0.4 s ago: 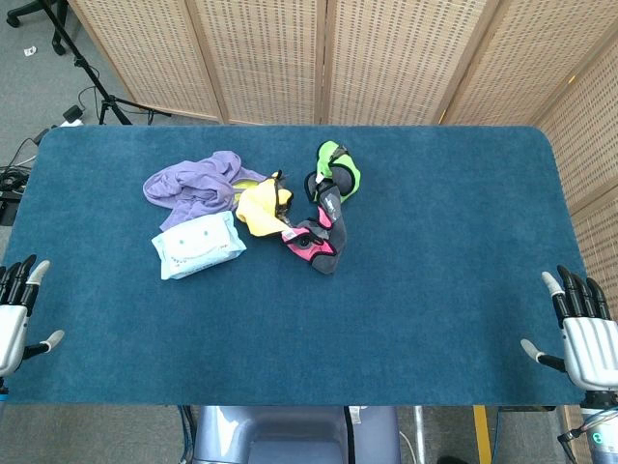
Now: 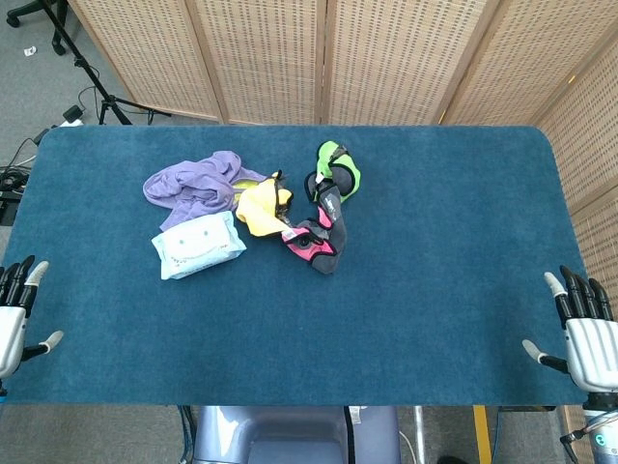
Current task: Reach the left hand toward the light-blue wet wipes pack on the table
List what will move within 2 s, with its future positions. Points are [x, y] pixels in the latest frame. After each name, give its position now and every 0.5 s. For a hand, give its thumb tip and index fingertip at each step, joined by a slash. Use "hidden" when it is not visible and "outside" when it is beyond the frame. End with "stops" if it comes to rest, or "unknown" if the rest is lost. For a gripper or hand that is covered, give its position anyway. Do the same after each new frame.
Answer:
left robot hand: [61, 333]/[46, 263] [73, 304]/[49, 234] [152, 218]/[166, 174] [220, 223]/[238, 191] [238, 235]/[249, 208]
right robot hand: [525, 342]/[547, 275] [528, 338]/[552, 271] [541, 328]/[571, 261] [549, 322]/[582, 257] [552, 322]/[586, 257]

